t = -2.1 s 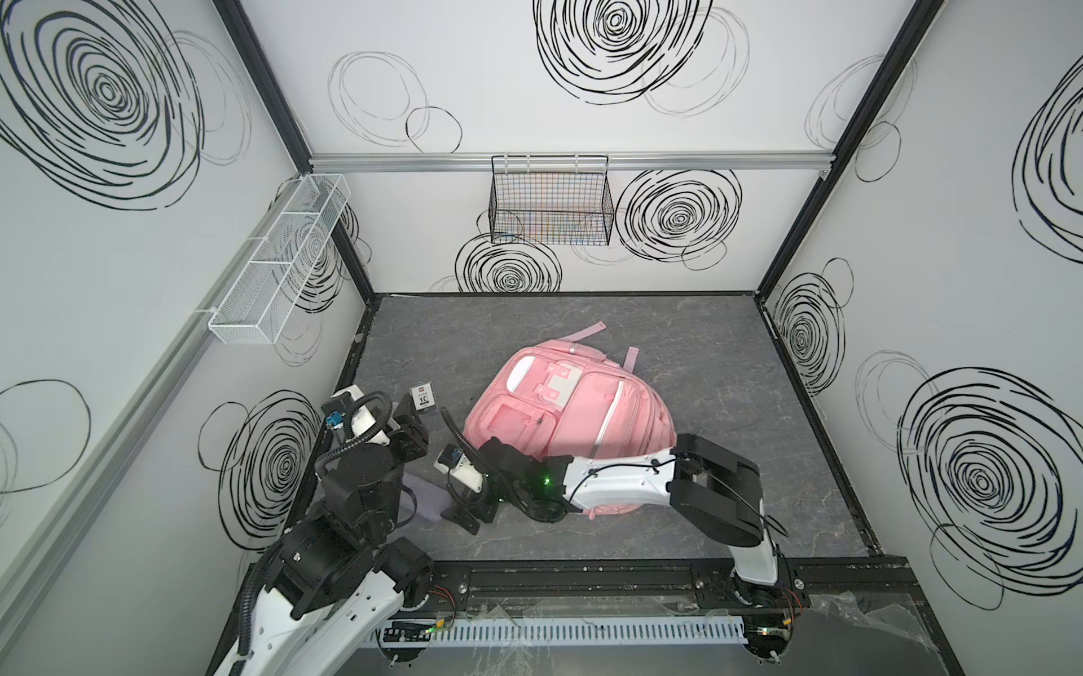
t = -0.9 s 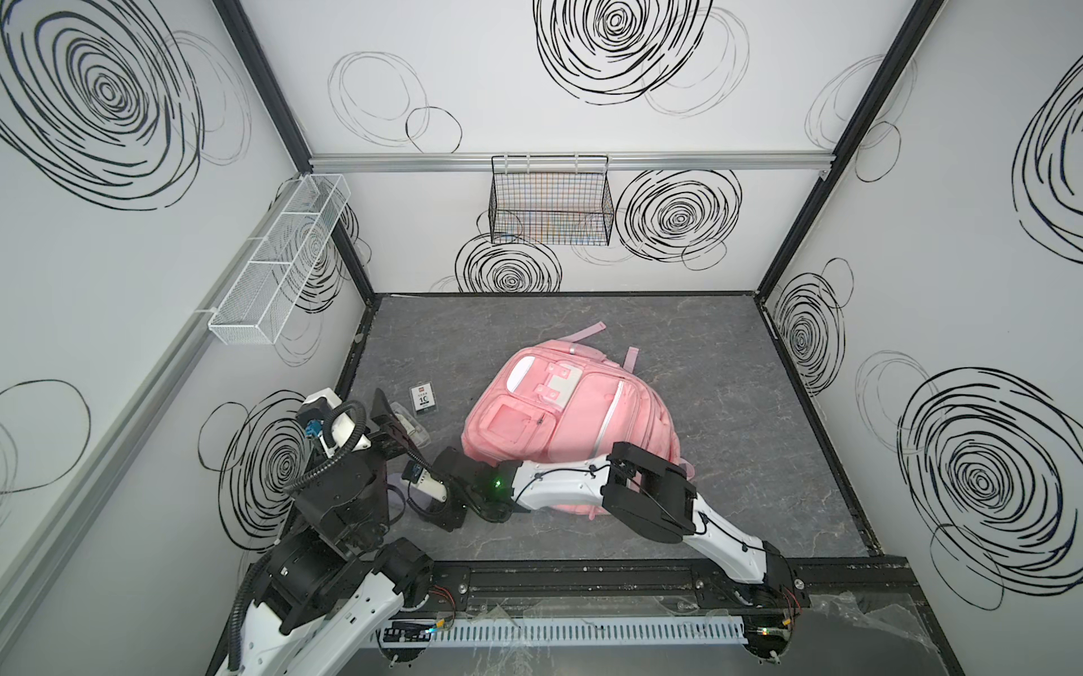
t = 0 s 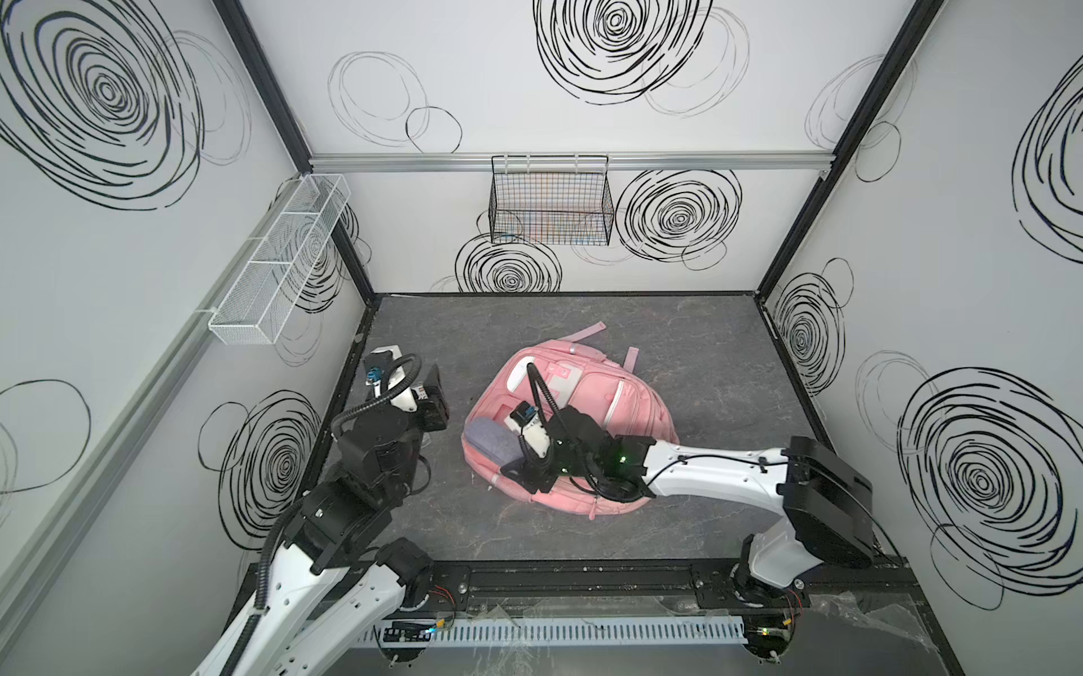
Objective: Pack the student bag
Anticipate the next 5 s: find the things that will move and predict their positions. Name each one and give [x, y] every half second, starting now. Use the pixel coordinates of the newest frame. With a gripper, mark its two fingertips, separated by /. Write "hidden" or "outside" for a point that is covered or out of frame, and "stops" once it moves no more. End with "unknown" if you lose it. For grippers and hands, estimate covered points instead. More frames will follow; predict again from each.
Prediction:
purple pencil case: [496, 444] [577, 404] [679, 385] [693, 390] [696, 389] [690, 392] [690, 392] [690, 392] [689, 392] [681, 395] hidden
robot's left gripper: [405, 371]/[438, 366] [477, 373]/[504, 376] [585, 415]/[613, 429] [625, 426]/[649, 440] [625, 422]/[634, 427] [611, 399]/[611, 399] [614, 411]/[634, 421] [616, 423]/[625, 429] [614, 421]/[632, 431] [616, 413]/[617, 414] [600, 400]/[601, 400]
robot's right gripper: [503, 469]/[518, 447] [576, 430]/[596, 414] [662, 406]/[686, 405] [677, 410]/[701, 411] [679, 410]/[703, 411] [673, 412]/[696, 413] [672, 413]/[695, 414] [674, 412]/[697, 413] [674, 412]/[697, 413] [668, 414]/[691, 415] [637, 425]/[657, 425]

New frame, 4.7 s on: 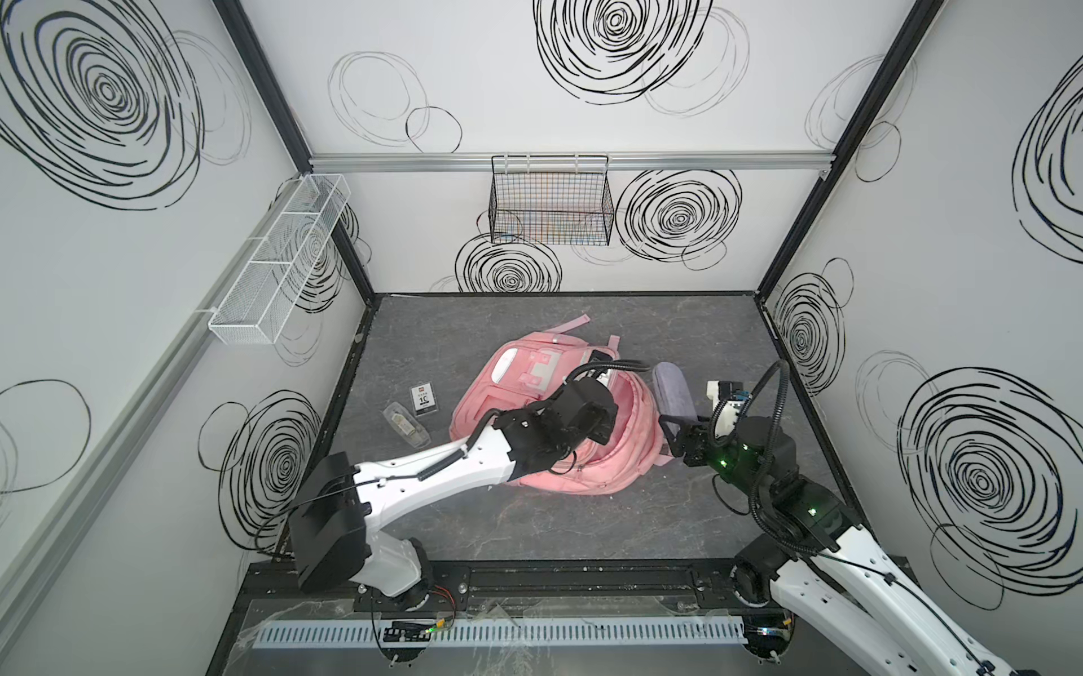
pink backpack: [558, 414] [556, 414] [554, 414] [557, 416] [565, 421] [574, 429] [569, 433] stops
robot's left gripper: [605, 397]/[605, 397] [603, 401]/[604, 401] [606, 401]/[607, 401] [604, 400]/[605, 400] [598, 394]/[599, 395] [596, 396]/[597, 396] [493, 346]/[525, 346] [392, 414]/[420, 394] [385, 437]/[412, 415] [390, 439]/[415, 419] [394, 441]/[419, 423]
robot's right gripper: [660, 417]/[682, 417] [616, 433]/[635, 432] [576, 415]/[593, 416] [561, 406]/[578, 408] [568, 396]/[589, 399] [616, 392]/[640, 393] [637, 363]/[661, 362] [593, 392]/[616, 384] [583, 404]/[603, 394] [567, 425]/[583, 413] [569, 415]/[583, 402]

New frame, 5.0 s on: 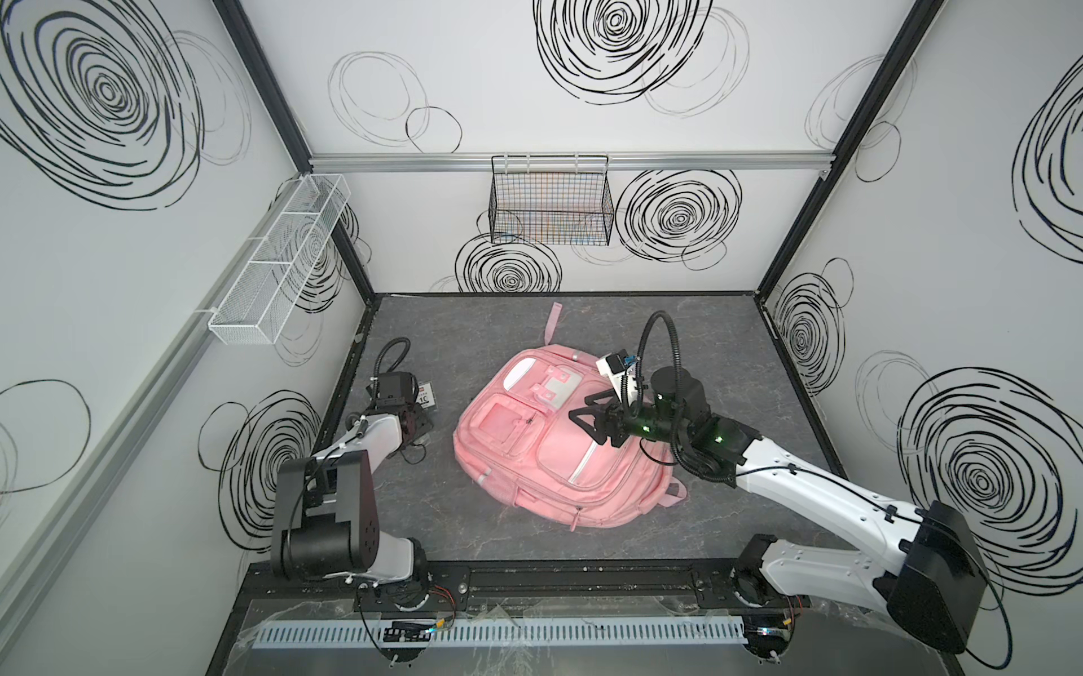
clear plastic stationery pack: [406, 424] [406, 424] [409, 420] [426, 401] [442, 381] [461, 365] [493, 366] [513, 368] stops
robot's left gripper: [394, 441]/[419, 423] [398, 440]/[418, 428] [401, 437]/[418, 427] [394, 425]/[411, 414] [406, 402]/[425, 393] [463, 381]/[482, 379] [502, 380]/[518, 384] [509, 381]/[524, 388] stops
robot's right gripper: [569, 415]/[583, 402] [566, 420]/[581, 404] [565, 418]/[581, 401] [585, 392]/[612, 380] [589, 390]/[608, 384] [577, 397]/[593, 385] [566, 398]/[581, 384] [545, 390]/[561, 376] [525, 381]/[543, 371] [513, 377]/[529, 370] [514, 378]/[524, 374]

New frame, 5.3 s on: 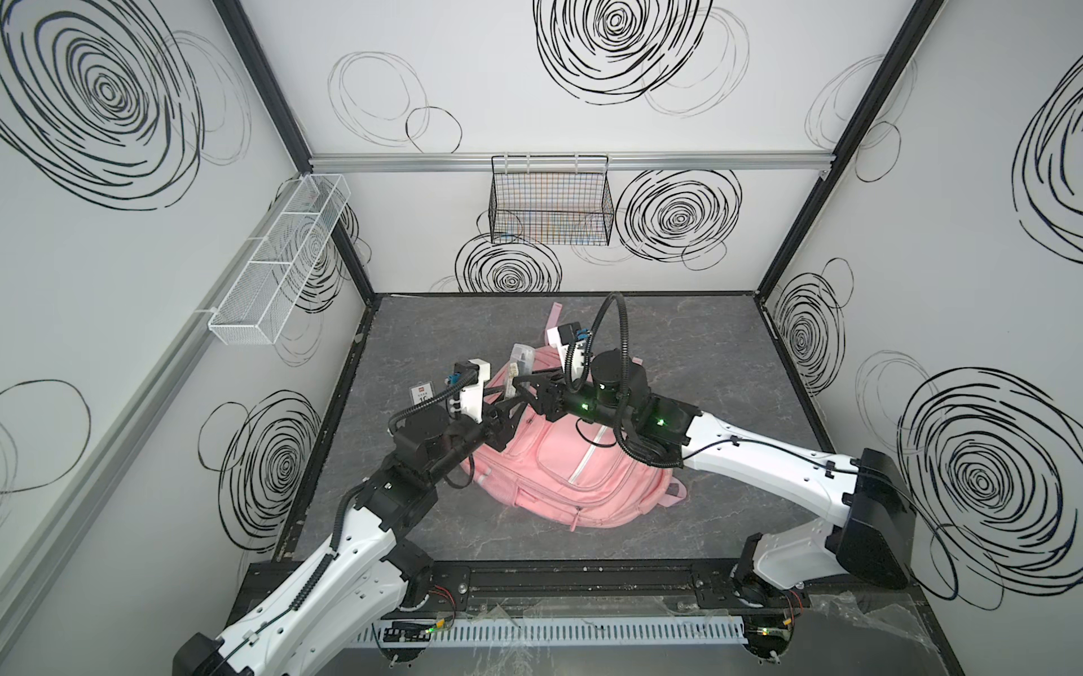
clear plastic stationery pack: [518, 372] [518, 372] [518, 372] [525, 368] [557, 355] [592, 353] [627, 351] [663, 354] [694, 363] [701, 368] [702, 372]
robot's left gripper: [511, 388]/[528, 396] [511, 388]/[528, 396] [509, 387]/[528, 396] [500, 383]/[527, 396] [485, 377]/[514, 390] [497, 385]/[525, 398] [543, 410]/[570, 431] [589, 435]/[614, 462] [614, 443]/[640, 472] [616, 448]/[637, 475] [620, 447]/[629, 457]
robot's right gripper: [513, 381]/[523, 377] [514, 381]/[521, 379] [515, 381]/[520, 379] [524, 373]/[530, 371] [557, 355]/[563, 354] [604, 352]/[610, 352] [630, 348]/[635, 348] [664, 349]/[670, 349] [696, 363]/[702, 363] stops

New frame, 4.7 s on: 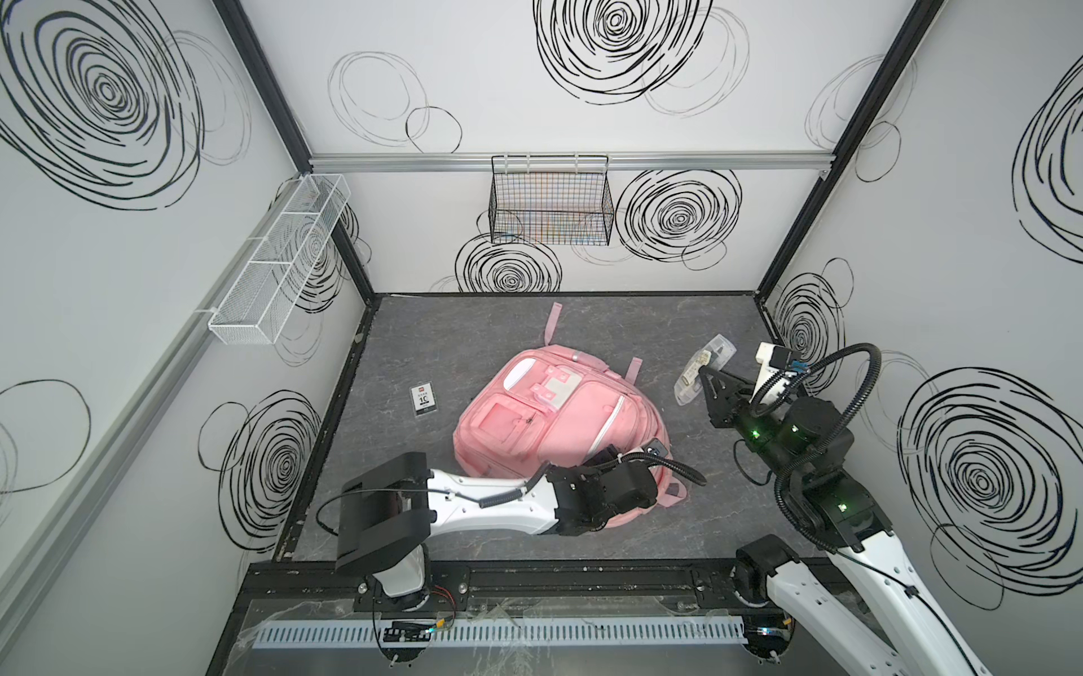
clear plastic stationery pack: [704, 370] [701, 373] [684, 386] [666, 390] [645, 393] [631, 395] hidden hidden hidden hidden hidden
robot's left gripper: [618, 450]/[633, 470] [619, 446]/[624, 450] [605, 430]/[608, 432] [592, 403]/[595, 405] [591, 390]/[594, 392] [595, 398]/[598, 400] [600, 406]/[603, 408] [601, 406]/[604, 408] [600, 406]/[603, 408] [602, 405]/[621, 420] [545, 382]/[572, 396]
robot's right gripper: [701, 367]/[707, 368] [698, 372]/[703, 372] [683, 384]/[688, 384] [661, 390]/[664, 391] [644, 392]/[645, 394] [620, 398]/[622, 402] [597, 395]/[599, 400] [587, 378]/[595, 395] [613, 386]/[625, 397] [657, 413]/[663, 414] [615, 472]/[625, 470]

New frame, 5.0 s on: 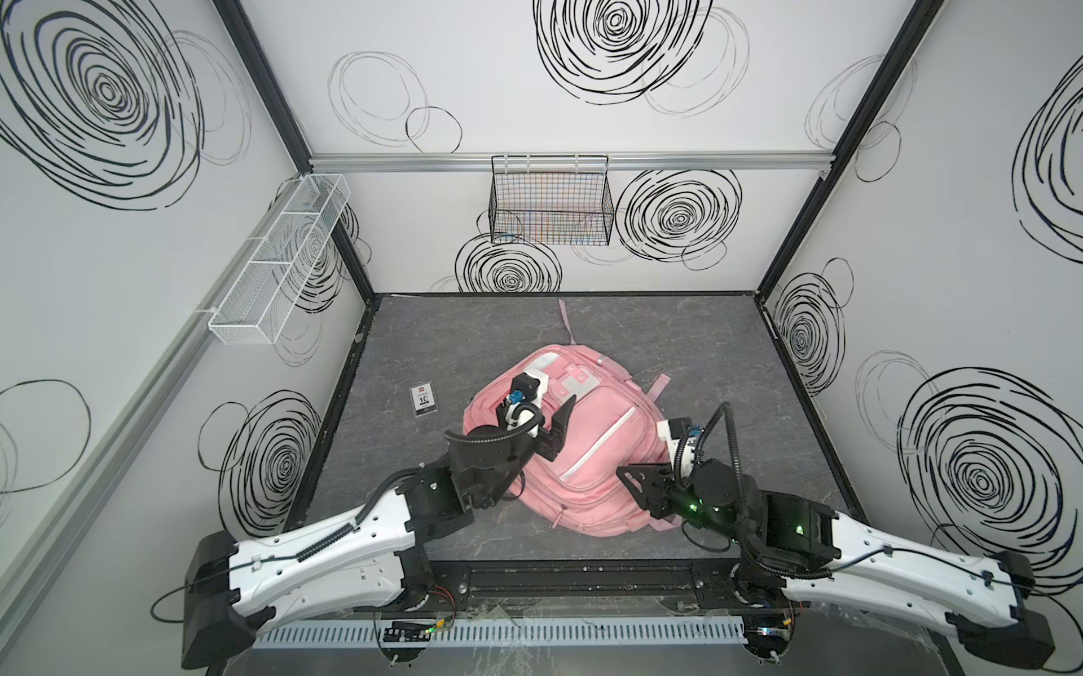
robot's left gripper: [545, 382]/[572, 396] [470, 384]/[500, 391] [466, 391]/[496, 399] [466, 392]/[496, 400] [466, 392]/[496, 400] [464, 392]/[494, 400] [463, 392]/[494, 400] [472, 393]/[502, 402] [556, 443]/[565, 471] [588, 469]/[588, 494] [585, 471]/[586, 480]
robot's right gripper: [615, 472]/[625, 470] [563, 519]/[579, 515] [543, 529]/[559, 527] [547, 515]/[562, 516] [547, 519]/[565, 519] [552, 518]/[567, 518] [568, 511]/[578, 510] [582, 500]/[583, 500] [603, 481]/[603, 480] [594, 497]/[594, 496] [594, 496]/[594, 496]

